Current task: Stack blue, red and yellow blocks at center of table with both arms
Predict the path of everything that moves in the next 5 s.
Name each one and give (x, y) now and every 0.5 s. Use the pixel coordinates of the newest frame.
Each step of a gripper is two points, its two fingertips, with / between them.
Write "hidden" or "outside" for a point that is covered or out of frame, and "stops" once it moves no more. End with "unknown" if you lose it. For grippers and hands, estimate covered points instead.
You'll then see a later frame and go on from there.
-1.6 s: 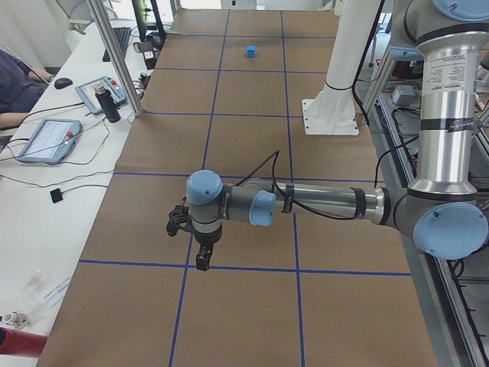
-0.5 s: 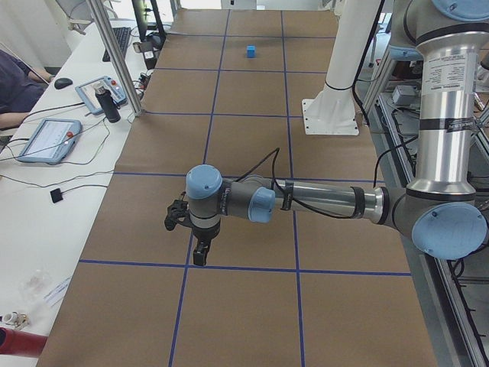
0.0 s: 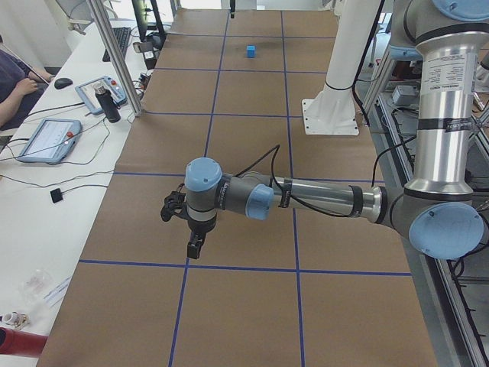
blue block: (251, 51) (251, 51) (251, 51) (251, 51) (248, 50) (245, 49) (238, 65) (231, 82) (224, 100) (225, 104) (228, 108)
robot's right gripper: (233, 18)/(232, 13) (235, 38)/(235, 32) (244, 48)/(244, 41) (250, 53)/(250, 45) (253, 54)/(253, 47) (249, 53)/(249, 48) (228, 53)/(228, 48) (217, 81)/(216, 75) (225, 104)/(225, 97) (228, 111)/(229, 105) (230, 113)/(231, 107)

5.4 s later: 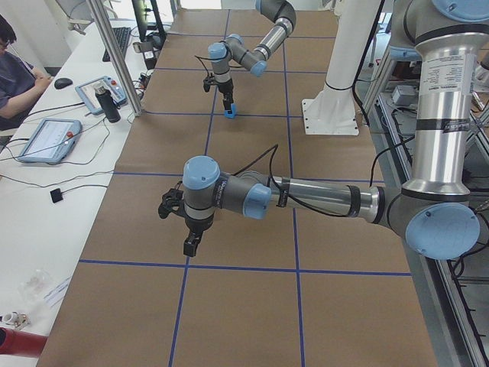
red block: hidden hidden (206, 205) (206, 205) (206, 205) (206, 201) (202, 178) (198, 155) (202, 130) (217, 103) (224, 95)
robot's left gripper: (192, 253)/(204, 229) (181, 231)/(193, 209) (199, 189)/(202, 170) (200, 202)/(202, 184) (200, 210)/(202, 192) (206, 212)/(207, 195) (208, 210)/(209, 199) (203, 177)/(204, 168) (200, 125)/(201, 118) (219, 99)/(221, 93) (225, 103)/(228, 97)
robot's right gripper: (229, 113)/(231, 104) (216, 96)/(219, 87) (206, 73)/(209, 65) (207, 71)/(209, 62) (207, 71)/(210, 63) (208, 72)/(210, 63) (208, 72)/(210, 63) (207, 71)/(209, 62) (205, 67)/(208, 58) (205, 63)/(208, 55) (206, 56)/(209, 48)

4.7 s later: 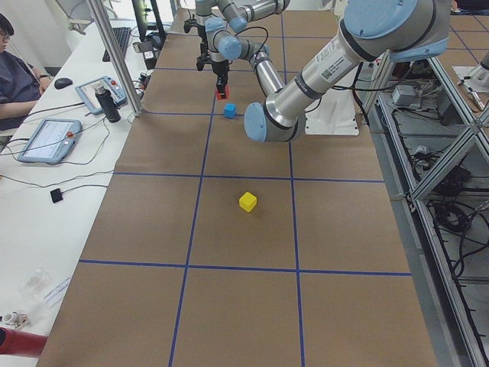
red block: (222, 93) (226, 97) (228, 102) stops
robot's left gripper: (224, 99)/(225, 92) (226, 106)/(229, 100) (229, 108)/(232, 102) (229, 108)/(232, 101) (225, 106)/(231, 94) (213, 107)/(218, 94) (219, 152)/(227, 137) (229, 183)/(237, 167) (236, 189)/(244, 174) (236, 199)/(244, 184) (238, 202)/(246, 187)
robot's right gripper: (205, 61)/(209, 53) (207, 54)/(210, 46) (209, 52)/(212, 44) (209, 51)/(212, 43) (208, 49)/(211, 41) (207, 46)/(210, 38) (211, 46)/(213, 38) stops

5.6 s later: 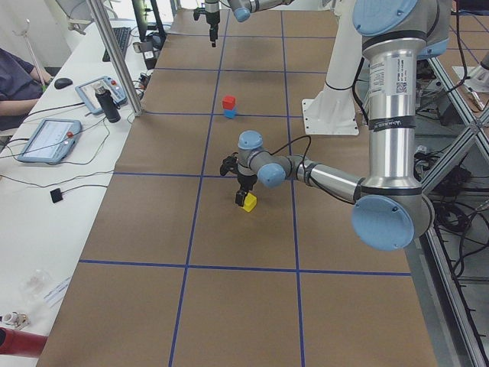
yellow block: (248, 202) (249, 191) (250, 180) (249, 157) (240, 108) (232, 90) (230, 89) (230, 91) stops
robot's left gripper: (241, 206)/(249, 191) (243, 207)/(251, 193) (246, 200)/(251, 191) (243, 159)/(248, 151) (236, 108)/(239, 101) (229, 93)/(232, 87) (225, 95)/(229, 88) stops

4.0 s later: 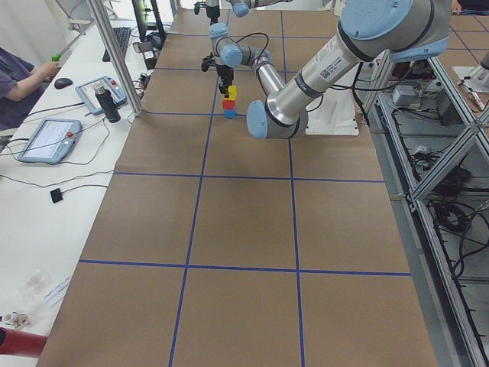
robot's left gripper: (227, 98)/(230, 91) (226, 98)/(230, 92) (226, 98)/(229, 92) (224, 98)/(227, 92) (224, 99)/(227, 92) (223, 98)/(227, 86) (204, 94)/(209, 82) (179, 143)/(188, 127) (167, 219)/(178, 197) (173, 265)/(185, 239) (190, 275)/(198, 247)
robot's right gripper: (214, 41)/(216, 33) (214, 41)/(216, 33) (214, 41)/(216, 33) (214, 41)/(216, 33) (214, 41)/(216, 33) (214, 40)/(215, 33) (213, 34)/(214, 27) (221, 20)/(220, 13) (232, 10)/(232, 4) stops

